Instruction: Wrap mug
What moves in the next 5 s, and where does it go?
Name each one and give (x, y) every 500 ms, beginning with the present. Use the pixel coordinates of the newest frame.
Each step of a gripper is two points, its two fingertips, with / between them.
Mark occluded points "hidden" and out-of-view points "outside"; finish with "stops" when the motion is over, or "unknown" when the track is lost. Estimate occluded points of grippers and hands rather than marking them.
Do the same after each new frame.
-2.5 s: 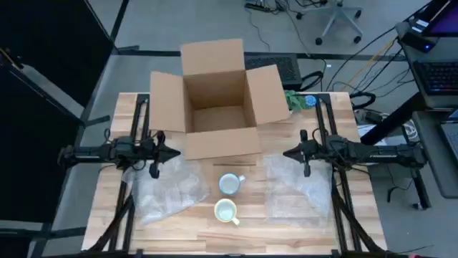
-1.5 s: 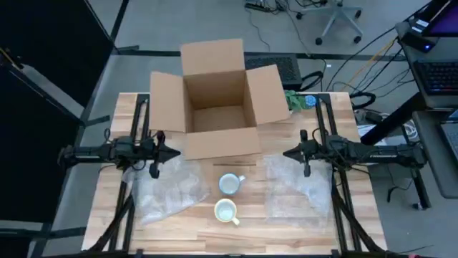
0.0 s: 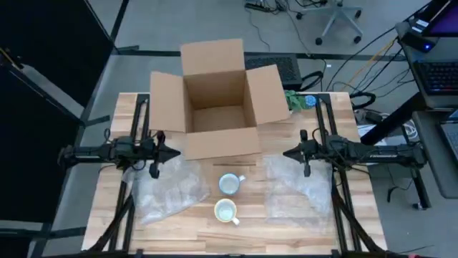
left gripper: (180, 152)/(180, 154) (180, 152)/(180, 154) (180, 151)/(180, 153) (170, 140)/(170, 142) (150, 130)/(150, 132) (157, 153)/(157, 155) (163, 176)/(161, 178) (163, 192)/(160, 194) (164, 171)/(157, 180) (170, 155)/(166, 168) (173, 155)/(170, 168)

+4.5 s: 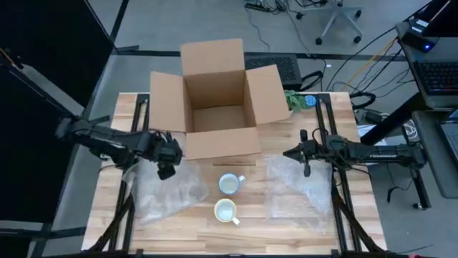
clear bubble wrap sheet: (165, 186) (165, 186) (165, 186) (170, 187) (172, 188) (172, 195) (173, 203) (174, 208) (173, 206) stops
left gripper: (170, 155)/(166, 168) (173, 155)/(170, 168) (172, 161)/(171, 166) (169, 167)/(168, 170) (162, 191)/(160, 193) (165, 224)/(163, 226) (172, 235)/(170, 237) (173, 233)/(172, 235) (174, 219)/(173, 221) (185, 192)/(186, 194) (191, 169)/(192, 171)
right gripper: (283, 153)/(283, 155) (283, 153)/(283, 155) (283, 153)/(283, 155) (283, 153)/(283, 155) (283, 153)/(283, 155) (283, 150)/(283, 153) (283, 150)/(283, 152) (274, 156)/(274, 158) (261, 150)/(260, 153) (251, 134)/(251, 136) (247, 129)/(246, 131)

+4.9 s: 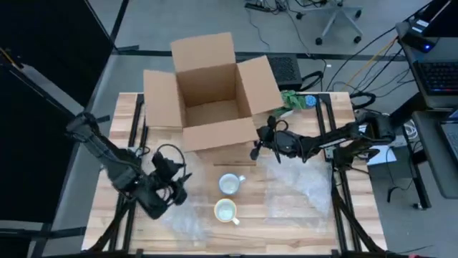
clear bubble wrap sheet: (172, 204) (172, 204) (172, 204) (172, 206) (172, 209) (172, 212) stops
left gripper: (191, 173)/(192, 175) (192, 154)/(194, 155) (188, 137)/(191, 138) (185, 138)/(187, 138) (183, 148)/(185, 149) (180, 157)/(182, 158) (172, 174)/(173, 176) (164, 189)/(164, 191) (166, 191)/(166, 193) stops
right gripper: (247, 129)/(246, 131) (247, 129)/(246, 131) (247, 125)/(246, 127) (247, 127)/(247, 129) (248, 133)/(247, 135) (248, 141)/(248, 143) (252, 173)/(252, 176) (243, 188)/(243, 191) (234, 202)/(235, 210) (225, 216)/(227, 229) (223, 208)/(226, 223)

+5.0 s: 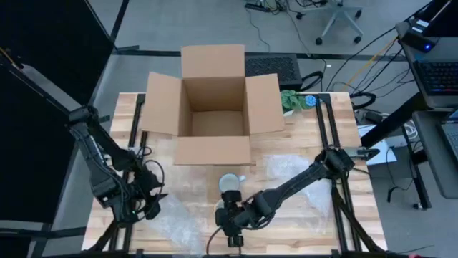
yellow-rimmed mug: (226, 211) hidden hidden hidden hidden hidden hidden (218, 216) (204, 212) (189, 208) (187, 209)
left gripper: (168, 193)/(168, 196) (168, 193)/(168, 196) (170, 192)/(172, 198) (172, 190)/(176, 200) (167, 183)/(171, 196) (166, 193)/(172, 206) (168, 203)/(171, 208) (158, 237)/(159, 239) (157, 244)/(158, 246) (156, 250)/(157, 252) (154, 251)/(155, 253)
right gripper: (223, 208)/(226, 223) (224, 209)/(226, 221) (225, 211)/(227, 220) (227, 214)/(228, 219) (227, 215)/(228, 220) (227, 216)/(228, 221) (226, 216)/(228, 221) (215, 220)/(216, 224) (203, 218)/(203, 222) (191, 215)/(190, 220) (188, 217)/(188, 221)

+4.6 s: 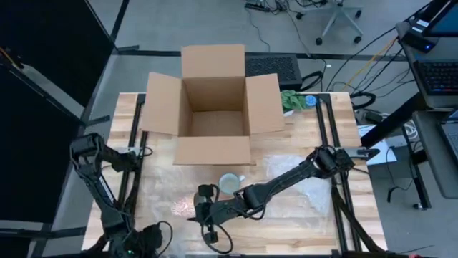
yellow-rimmed mug: (186, 207) (188, 210) (190, 212) (192, 216) hidden hidden hidden hidden hidden hidden hidden
left gripper: (156, 252)/(157, 254) (154, 251)/(154, 253) (151, 250)/(151, 253) (151, 247)/(151, 250) (152, 238)/(153, 244) (156, 227)/(158, 238) (161, 223)/(164, 236) (166, 219)/(170, 233) (169, 209)/(176, 223) (172, 202)/(180, 215) (174, 200)/(182, 213)

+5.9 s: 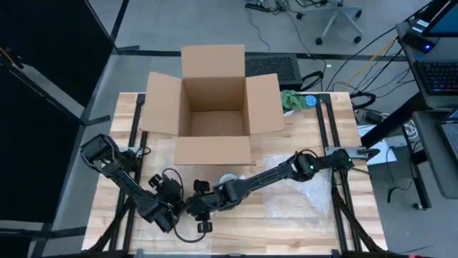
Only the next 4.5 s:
right gripper: (188, 209)/(188, 214) (188, 212)/(188, 216) (188, 213)/(189, 219) (187, 214)/(189, 223) (186, 213)/(189, 225) (185, 212)/(188, 225) (184, 210)/(186, 223) (199, 201)/(203, 214) (202, 208)/(206, 222) (202, 215)/(205, 229)

